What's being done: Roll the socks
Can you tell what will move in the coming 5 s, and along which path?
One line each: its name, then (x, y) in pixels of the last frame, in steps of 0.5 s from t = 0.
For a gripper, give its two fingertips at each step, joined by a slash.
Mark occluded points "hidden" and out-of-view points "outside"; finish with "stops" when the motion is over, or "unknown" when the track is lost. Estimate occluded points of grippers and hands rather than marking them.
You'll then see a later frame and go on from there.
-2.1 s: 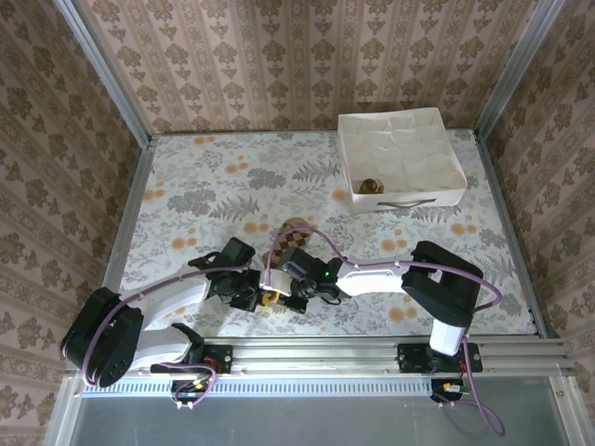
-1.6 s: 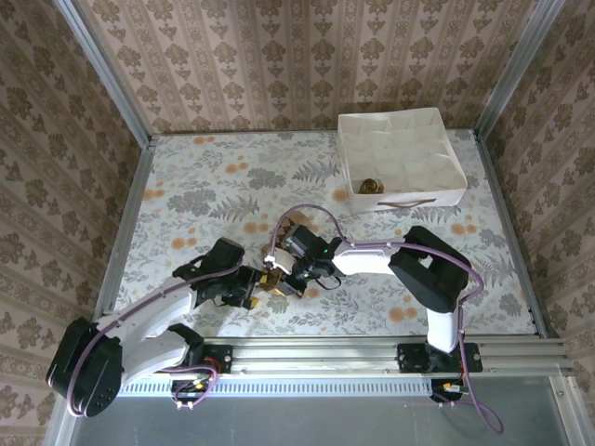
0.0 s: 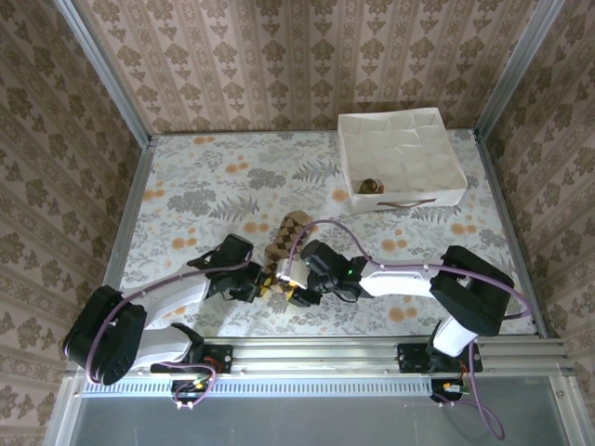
robot's left gripper: (265, 288)/(267, 285) (265, 288)/(266, 285) (251, 295)/(258, 280) (253, 297)/(259, 281) (258, 298)/(263, 284) (266, 292)/(268, 286) (267, 292)/(270, 286) (265, 290)/(268, 282) (251, 295)/(257, 274) (255, 291)/(261, 273) (263, 291)/(270, 273)
robot's right gripper: (289, 296)/(292, 284) (283, 294)/(281, 283) (277, 287)/(277, 286) (276, 289)/(276, 288) (277, 289)/(277, 289) (281, 293)/(283, 287) (285, 299)/(286, 286) (277, 287)/(277, 286) (278, 285)/(278, 285) stops

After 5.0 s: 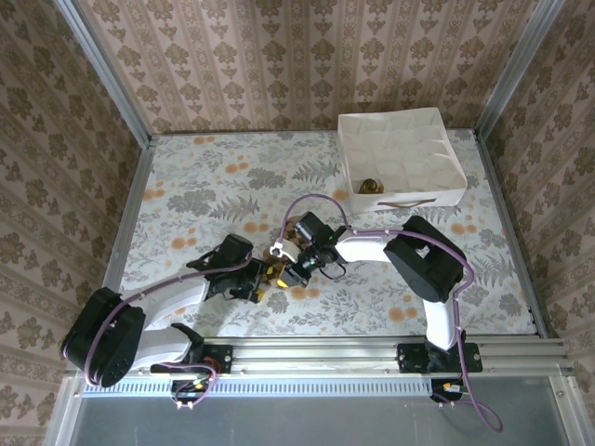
brown argyle socks: (284, 252) (290, 254) (290, 259) stops
robot's left gripper: (263, 291)/(270, 273) (273, 283)/(273, 283) (267, 293)/(267, 293) (268, 293)/(268, 293) (266, 292)/(266, 292) (252, 295)/(260, 278) (264, 287)/(270, 273) (270, 288)/(276, 277) (275, 290)/(275, 290) stops
robot's right gripper: (282, 282)/(282, 282) (286, 286)/(288, 284) (289, 302)/(291, 288) (283, 302)/(283, 289) (280, 293)/(280, 293) (284, 288)/(284, 288) (289, 285)/(289, 285) (290, 283)/(290, 283) (301, 301)/(305, 290) (288, 303)/(290, 287) (286, 296)/(286, 286)

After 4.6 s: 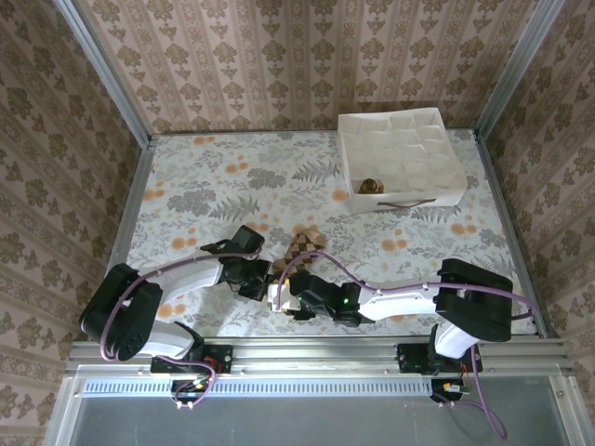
brown argyle socks: (295, 259) (293, 258) (292, 256) (291, 253) (290, 250) (288, 252) (286, 258) stops
robot's left gripper: (275, 291)/(275, 290) (274, 290)/(274, 290) (268, 290)/(271, 283) (255, 285)/(262, 266) (263, 283)/(269, 269) (269, 280)/(275, 266) (275, 277)/(275, 277) (265, 291)/(265, 290) (265, 291)/(265, 290) (251, 295)/(259, 277) (256, 289)/(263, 275)
robot's right gripper: (286, 301)/(287, 285) (285, 292)/(285, 286) (284, 284)/(284, 283) (285, 279)/(285, 278) (284, 274)/(284, 274) (285, 272)/(285, 272) (288, 281)/(292, 274) (287, 303)/(288, 283) (278, 296)/(278, 287) (278, 287)/(278, 287) (282, 283)/(282, 283)

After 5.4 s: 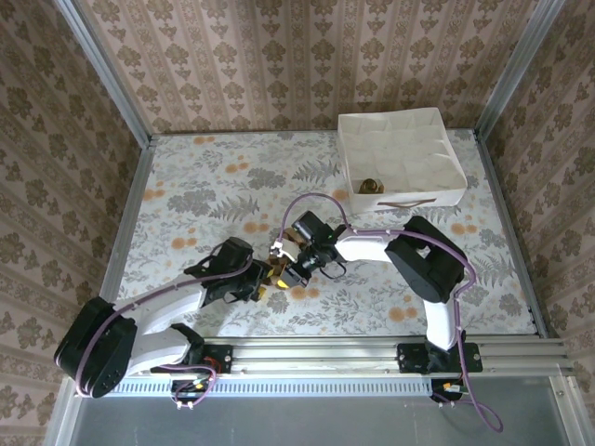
brown argyle socks: (284, 259) (284, 266) (279, 267) (278, 267) (275, 269) (277, 264) (279, 264) (278, 268) (276, 271) stops
robot's left gripper: (264, 287)/(270, 274) (268, 288)/(268, 288) (262, 294)/(262, 294) (261, 294)/(261, 294) (248, 295)/(255, 279) (253, 293)/(259, 278) (261, 286)/(262, 284) (258, 297)/(259, 296) (259, 297)/(259, 296) (258, 296)/(259, 295) (246, 295)/(254, 278)
robot's right gripper: (283, 282)/(283, 282) (286, 290)/(290, 282) (283, 303)/(283, 287) (277, 297)/(276, 290) (275, 291)/(275, 290) (277, 288)/(277, 287) (278, 287)/(278, 286) (282, 301)/(284, 286) (275, 306)/(274, 291) (272, 295)/(272, 294) (273, 292)/(273, 292)

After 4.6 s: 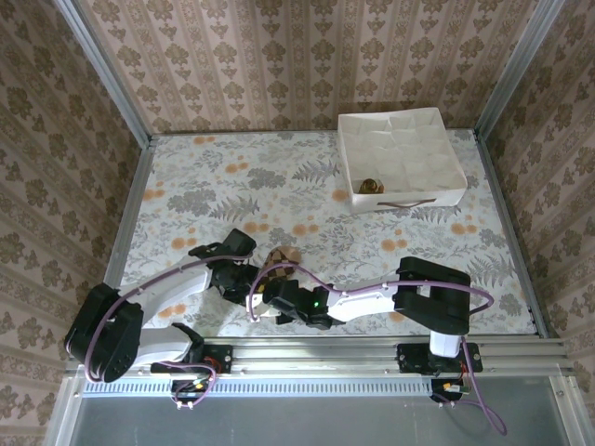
brown argyle socks: (274, 270) (274, 273) (277, 271) (281, 270) (281, 270) (282, 268) (282, 267) (282, 266) (284, 268) (285, 273) (285, 277)
robot's left gripper: (258, 295)/(258, 294) (246, 296)/(254, 279) (253, 296)/(260, 283) (259, 292)/(265, 281) (264, 288)/(265, 286) (266, 288)/(267, 286) (258, 291)/(264, 279) (249, 294)/(257, 271) (257, 289)/(267, 269) (271, 281)/(277, 273) (270, 295)/(271, 292)
robot's right gripper: (272, 294)/(272, 294) (273, 292)/(273, 292) (276, 288)/(276, 288) (277, 286)/(277, 286) (287, 300)/(289, 285) (278, 294)/(278, 279) (272, 287)/(272, 285) (275, 281)/(276, 280) (282, 279)/(283, 279) (285, 279)/(285, 279) (293, 298)/(297, 284)

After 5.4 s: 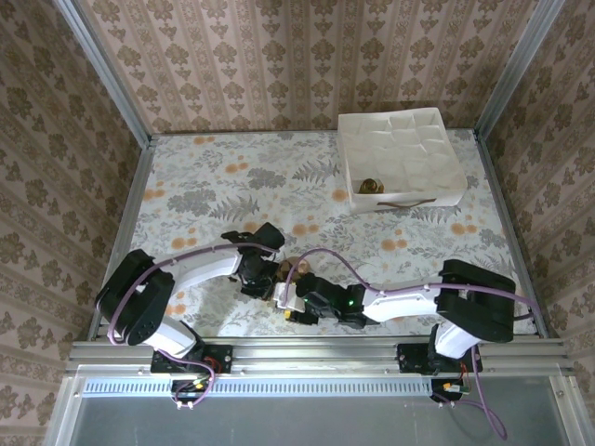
robot's left gripper: (271, 296)/(272, 293) (270, 295)/(272, 293) (257, 296)/(270, 272) (255, 285)/(267, 268) (263, 290)/(275, 276) (273, 287)/(279, 279) (268, 295)/(270, 293) (269, 295)/(271, 293) (267, 294)/(271, 289) (257, 280)/(272, 259) (263, 288)/(276, 272)
robot's right gripper: (288, 309)/(292, 291) (279, 298)/(282, 288) (280, 291)/(280, 290) (284, 287)/(284, 286) (285, 285)/(286, 284) (287, 283)/(288, 282) (294, 297)/(300, 282) (285, 308)/(289, 291) (285, 296)/(285, 296) (289, 295)/(289, 294) (290, 292)/(291, 291)

